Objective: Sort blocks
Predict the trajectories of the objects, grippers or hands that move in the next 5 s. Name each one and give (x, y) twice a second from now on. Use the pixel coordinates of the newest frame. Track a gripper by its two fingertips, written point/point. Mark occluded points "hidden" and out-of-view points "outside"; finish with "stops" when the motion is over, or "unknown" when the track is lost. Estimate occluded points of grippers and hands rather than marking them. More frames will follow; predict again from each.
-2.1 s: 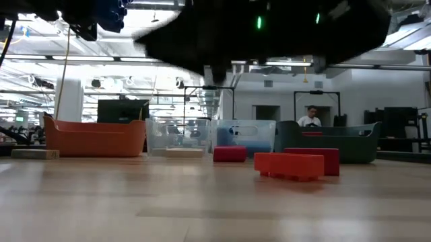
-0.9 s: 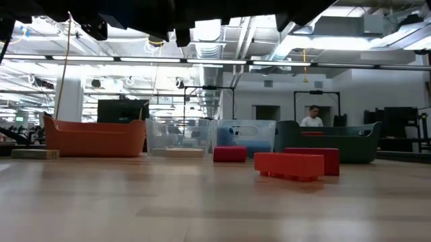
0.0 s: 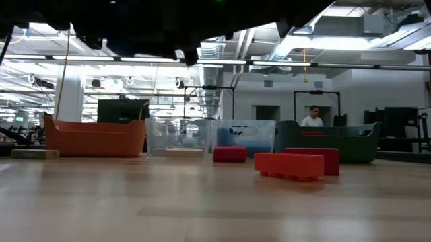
blue toy brick: (130, 40) (154, 40) (213, 79) (243, 122) (249, 144) (253, 153) stops
dark red cylinder block: (230, 154) (230, 154) (230, 154) (229, 154) (229, 154) (229, 154) (229, 154) (230, 154) (220, 155) (212, 155) (214, 154)
robot's left gripper: (141, 11)/outside (127, 24)/(119, 3) (120, 39)/(113, 18) (120, 41)/(113, 22) (119, 44)/(111, 26) (119, 44)/(110, 23) (116, 51)/(107, 31) stops
robot's right gripper: (105, 29)/(118, 42) (137, 57)/(149, 66) (210, 91)/(221, 93) (233, 124)/(244, 125) (220, 98)/(229, 99) (225, 140)/(229, 131) (220, 143)/(226, 135) (233, 157)/(235, 145) (234, 159)/(235, 148) (215, 152)/(224, 146) (198, 144)/(213, 141)

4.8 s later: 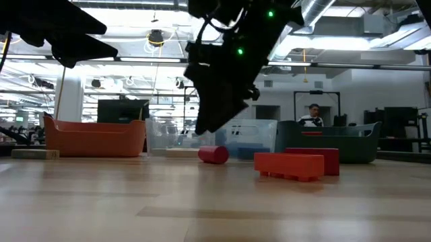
dark red cylinder block: (213, 155) (214, 154) (215, 154) (284, 95) hidden hidden hidden hidden hidden hidden hidden
dark red rectangular block: (312, 161) (312, 161) (312, 161) (312, 161) (312, 161) (312, 161) (312, 161) (312, 161) (311, 161) (312, 150) (312, 139)
robot's left gripper: (116, 51)/(105, 29) (115, 51)/(103, 29) (115, 51)/(103, 30) (113, 60)/(101, 39) (111, 60)/(98, 37) (113, 61)/(100, 39) (112, 61)/(98, 40) (112, 60)/(99, 38) (111, 61)/(96, 37) (110, 62)/(95, 40) (110, 63)/(95, 41)
robot's right gripper: (199, 134)/(212, 131) (199, 167)/(216, 161) (205, 166)/(215, 162) (270, 86)/(277, 83) (312, 133)/(318, 131) (316, 137)/(319, 131) (302, 89)/(303, 95) (312, 147)/(313, 138) (319, 165)/(319, 161) (304, 105)/(308, 105) (314, 104)/(321, 102)

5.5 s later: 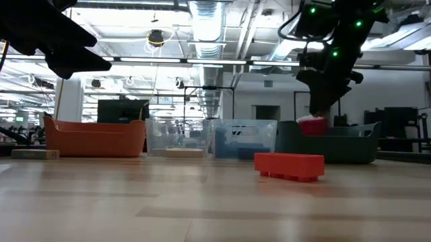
red toy brick: hidden hidden hidden hidden (0, 155) (4, 146) (56, 113) (80, 114) (70, 128) stops
robot's left gripper: (110, 65)/(95, 42) (103, 58)/(81, 27) (28, 96)/outside outside outside outside (64, 101)/(62, 99) (88, 116)/(91, 117) (74, 120)/(79, 124) (78, 107)/(58, 110) (47, 138)/(17, 145)
robot's right gripper: (310, 112)/(320, 110) (292, 86)/(300, 89) (282, 62)/(287, 70) (226, 15)/(237, 26) outside/(230, 6) outside/(231, 8) (219, 2)/(230, 14) (204, 2)/(216, 14) (205, 1)/(217, 13) outside/(216, 12) outside/(216, 8)

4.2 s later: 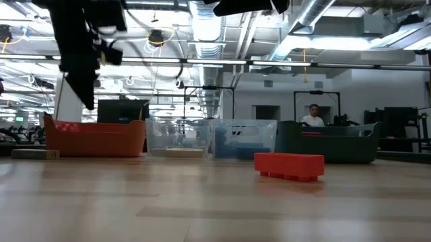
plain wooden block: (35, 154) (35, 154) (35, 154) (35, 154) (36, 152) (49, 147) (111, 129) (172, 111) (187, 135) (188, 145) (188, 145)
robot's left gripper: (87, 110)/(88, 112) (57, 124)/(33, 129) (49, 141)/(19, 147) (52, 145)/(25, 149) (36, 159)/(12, 162) (57, 147)/(45, 148) (160, 82)/(153, 81) (197, 86)/(195, 87) (189, 123)/(187, 125) (188, 66)/(185, 67) (146, 43)/(142, 40)
robot's right gripper: (206, 1)/(217, 13) outside/(215, 10) outside/(215, 8) outside/(215, 8) outside/(216, 6) outside/(217, 7) (220, 12)/(229, 23) outside outside (254, 30)/(265, 46) (278, 125)/(295, 124)

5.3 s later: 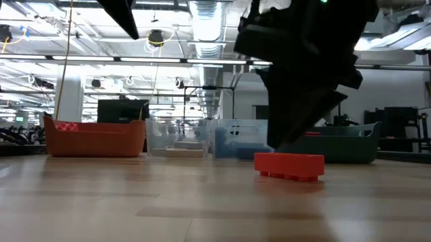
red toy brick: (289, 166) (289, 166) (291, 162) (294, 158) (271, 132) (211, 72) (151, 13) (126, 27) (109, 61) (92, 94) (90, 121)
robot's left gripper: (138, 38)/(135, 34) (126, 39)/(122, 35) (123, 40)/(119, 36) (120, 39)/(114, 35) (116, 53)/(101, 52) outside outside outside outside (92, 86)/(91, 87) (93, 105)/(94, 108)
robot's right gripper: (274, 144)/(291, 140) (295, 150)/(305, 144) (280, 152)/(300, 144) (285, 177)/(302, 169) (270, 117)/(278, 116) (146, 12)/(159, 39) outside/(131, 5) outside outside/(131, 4) outside/(255, 6) outside/(283, 20)

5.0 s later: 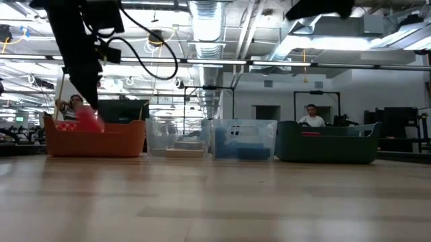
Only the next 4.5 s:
red toy brick: (90, 121) (75, 130) stops
robot's left gripper: (93, 105)/(94, 108) (125, 56)/(124, 43) (114, 44)/(104, 34) (75, 33)/(61, 19) (50, 72)/(33, 60) (52, 79)/(40, 65) stops
robot's right gripper: outside/(283, 20) outside/(304, 15) (314, 27)/(310, 43) outside/(344, 1) outside (344, 7)/(340, 15) (338, 59)/(334, 62) (342, 87)/(337, 87) stops

